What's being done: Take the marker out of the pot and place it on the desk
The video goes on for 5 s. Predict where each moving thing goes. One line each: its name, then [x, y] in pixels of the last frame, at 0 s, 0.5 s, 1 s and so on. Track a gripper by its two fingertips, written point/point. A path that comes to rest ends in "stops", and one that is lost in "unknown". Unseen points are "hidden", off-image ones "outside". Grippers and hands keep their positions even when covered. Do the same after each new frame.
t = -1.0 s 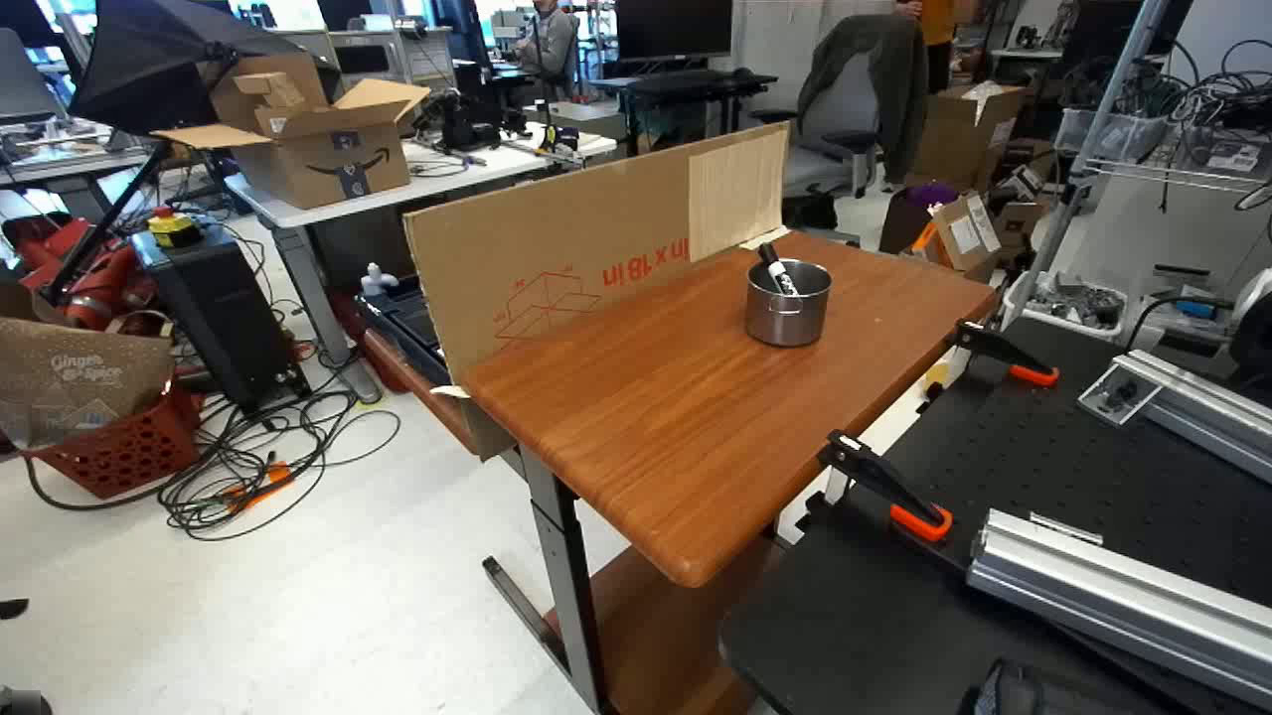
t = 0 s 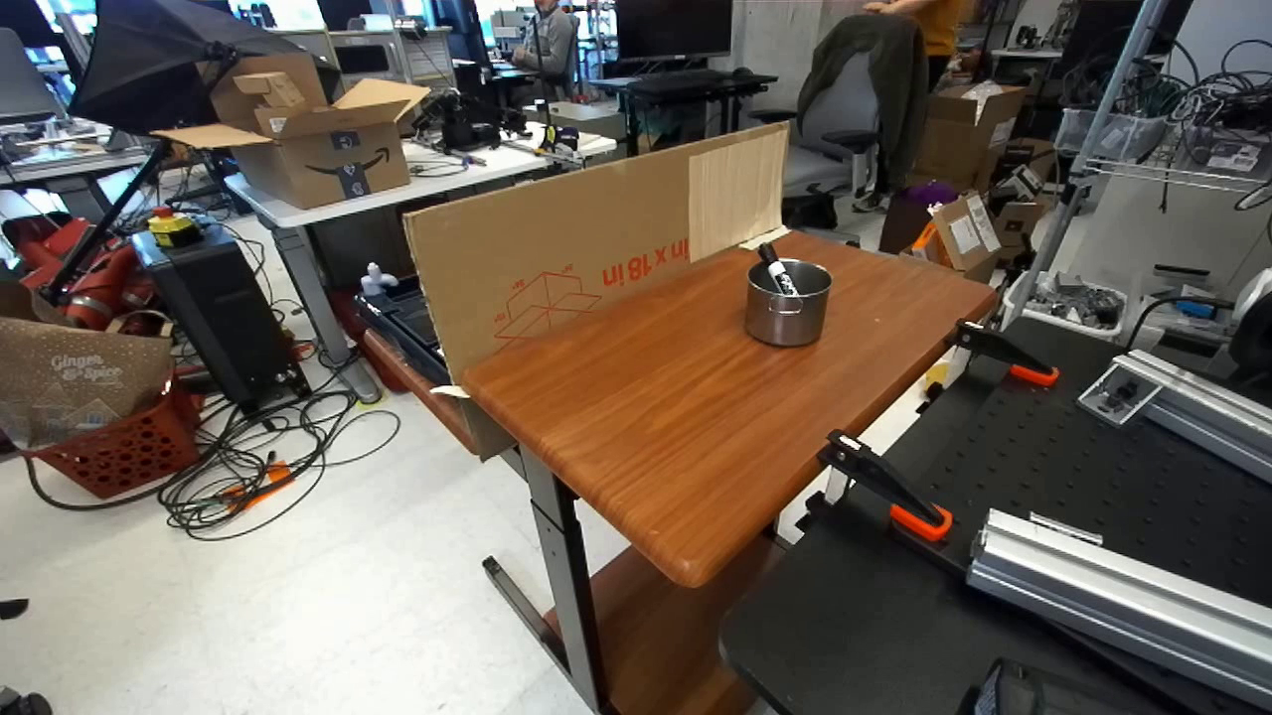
black and white marker: [785, 284] [785, 284] [785, 284] [785, 284] [785, 284] [785, 284] [784, 284] [779, 285] [779, 279] [797, 228] [810, 216]
gripper: outside [1021, 52]/[950, 61] [901, 133]/[830, 145] [841, 187]/[773, 201] [814, 225]/[750, 242] [800, 242]/[737, 260] [790, 255]/[741, 271] [764, 260]/[748, 265] [761, 259]/[749, 263] [770, 210]/[757, 213] [813, 152]/[800, 155]

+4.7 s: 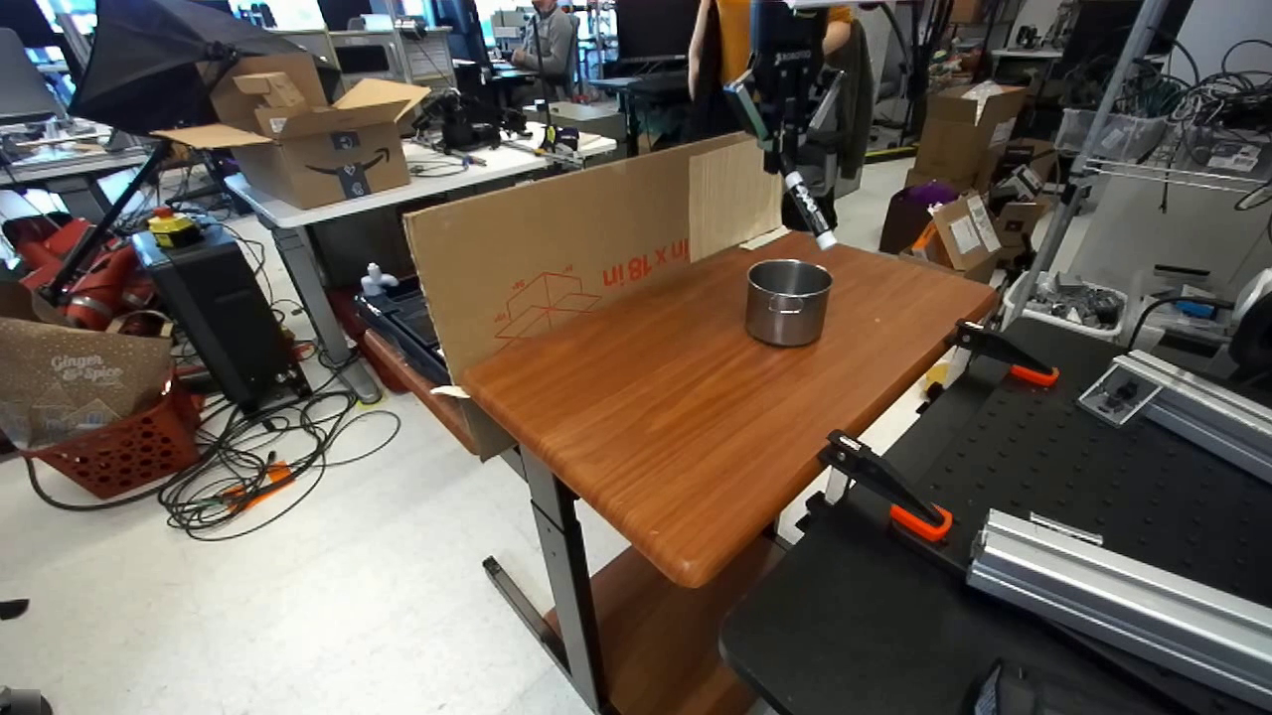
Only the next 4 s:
black and white marker: [805, 205] [815, 226] [826, 248] [831, 267] stops
gripper: [787, 169]/[774, 172] [827, 158]/[814, 160] [817, 200]/[804, 203] [811, 247]/[800, 250] [806, 262]/[795, 266] [817, 259]/[789, 267] [827, 248]/[774, 264] [824, 239]/[771, 254] [834, 202]/[778, 215]

